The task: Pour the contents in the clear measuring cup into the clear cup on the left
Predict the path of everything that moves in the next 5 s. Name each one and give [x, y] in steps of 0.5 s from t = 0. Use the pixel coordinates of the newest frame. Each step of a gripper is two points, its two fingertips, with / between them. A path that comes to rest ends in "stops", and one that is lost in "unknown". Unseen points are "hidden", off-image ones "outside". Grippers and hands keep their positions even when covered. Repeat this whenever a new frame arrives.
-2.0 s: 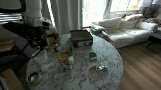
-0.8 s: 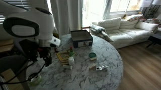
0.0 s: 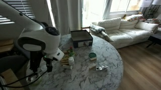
gripper: [49, 71]/[47, 61] [49, 71]/[51, 61] [50, 70]/[54, 61] [50, 71]/[55, 62] [47, 71]/[52, 62] [46, 71]/[51, 62] [45, 72]/[50, 63] [47, 69]/[50, 61] [46, 69]/[49, 62] [47, 68]/[49, 62] [48, 67]/[49, 61]

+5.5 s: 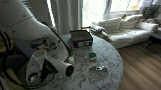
gripper: [48, 66]/[49, 62] [48, 65]/[49, 61] [47, 66]/[48, 62] [50, 69]/[52, 60] [48, 70]/[52, 62] [46, 72]/[50, 64] [43, 71]/[49, 63] [41, 70]/[47, 63] [40, 69]/[45, 63] [39, 69]/[45, 63] [39, 70]/[44, 64]

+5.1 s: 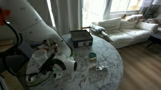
small clear measuring cup: hidden hidden hidden hidden hidden hidden hidden [36, 43] [38, 47] [39, 48] hidden
gripper: [39, 69]/[43, 65] [42, 69]/[45, 65] [45, 65]/[48, 60] [48, 61]/[50, 57] [46, 54]/[47, 50] [42, 50]/[42, 45] [42, 49]/[42, 44] [35, 45]/[33, 41] [39, 50]/[36, 47] [40, 51]/[36, 47] [42, 52]/[38, 49]

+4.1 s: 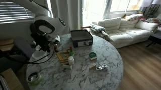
small clear measuring cup: [38, 48] [39, 48] hidden hidden hidden hidden hidden hidden [41, 45] hidden hidden
gripper: [39, 51]/[36, 47] [40, 51]/[36, 47] [43, 52]/[38, 49] [44, 50]/[40, 49] [43, 49]/[37, 48] [41, 49]/[35, 48] [40, 47]/[34, 47] [42, 45]/[36, 43] [43, 46]/[38, 43] [43, 46]/[38, 43] [45, 54]/[42, 50]

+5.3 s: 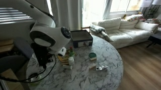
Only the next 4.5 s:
gripper: [44, 60]/[42, 56] [44, 65]/[43, 60] [46, 65]/[46, 60] [50, 67]/[52, 63] [47, 67]/[51, 63] [46, 67]/[49, 63] [45, 68]/[49, 64] [47, 69]/[53, 61] [52, 63]/[55, 53] [51, 57]/[50, 48]

